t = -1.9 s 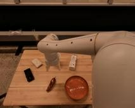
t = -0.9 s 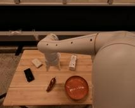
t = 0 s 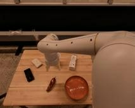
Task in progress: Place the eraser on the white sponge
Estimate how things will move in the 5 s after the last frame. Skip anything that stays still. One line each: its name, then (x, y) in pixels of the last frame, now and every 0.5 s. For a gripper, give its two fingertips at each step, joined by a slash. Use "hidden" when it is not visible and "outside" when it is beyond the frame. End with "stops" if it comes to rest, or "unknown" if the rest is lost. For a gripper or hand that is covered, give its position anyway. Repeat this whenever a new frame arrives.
robot's right gripper: (48, 71)/(61, 69) (48, 71)/(61, 69) (43, 72)/(55, 69) (34, 77)/(47, 71) (26, 81)/(37, 73) (25, 79)/(36, 72) (24, 78)/(35, 72) stops

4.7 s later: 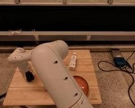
black eraser: (29, 75) (29, 75) (29, 75) (29, 75) (28, 76) (27, 74) (28, 69) (31, 63) hidden hidden hidden
robot's right gripper: (24, 79)/(35, 72) (24, 79)/(35, 72) (25, 78)/(35, 72) (23, 78)/(33, 72) (24, 77)/(30, 74) (25, 74)/(29, 72) (25, 70)/(29, 68) (30, 63)/(33, 62) (30, 61)/(34, 59) (29, 61)/(39, 56) (29, 62)/(41, 56)

